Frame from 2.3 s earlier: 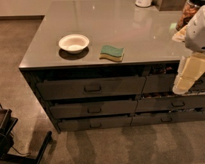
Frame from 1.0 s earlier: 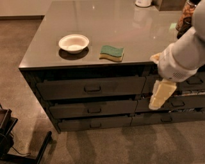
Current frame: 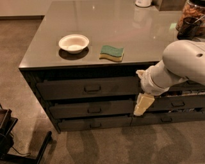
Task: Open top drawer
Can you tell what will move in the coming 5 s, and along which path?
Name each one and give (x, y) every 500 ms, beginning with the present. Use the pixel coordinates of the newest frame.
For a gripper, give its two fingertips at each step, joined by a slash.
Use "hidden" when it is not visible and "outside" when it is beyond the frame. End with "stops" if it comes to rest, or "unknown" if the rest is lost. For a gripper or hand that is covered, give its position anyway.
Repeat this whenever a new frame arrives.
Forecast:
white robot gripper with yellow fingers: (137, 72)/(137, 114) (134, 73)/(133, 114) (127, 74)/(126, 113) (121, 74)/(122, 111) (116, 74)/(118, 109) (114, 74)/(116, 108) (112, 74)/(115, 107) (111, 75)/(115, 106) (111, 75)/(116, 107) stops

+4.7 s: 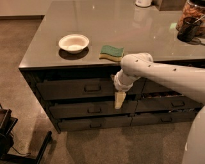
dark gray drawer with metal handle: (91, 88) (91, 88) (91, 89) (91, 90) (91, 94) (91, 94) (91, 94) stops
white robot gripper with yellow fingers: (111, 76)/(117, 108) (111, 76)/(116, 106) (112, 77)/(114, 100) (112, 79)/(113, 95) (112, 84)/(114, 96) (112, 84)/(114, 96) (112, 84)/(114, 96) (114, 84)/(119, 108) (117, 83)/(125, 115) (118, 85)/(127, 117) (119, 86)/(128, 117)

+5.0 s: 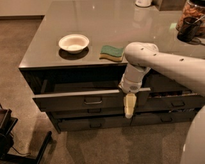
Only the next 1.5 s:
white robot gripper with yellow fingers: (119, 86)/(128, 117) (119, 88)/(130, 118) (120, 89)/(132, 118) (120, 92)/(133, 118)

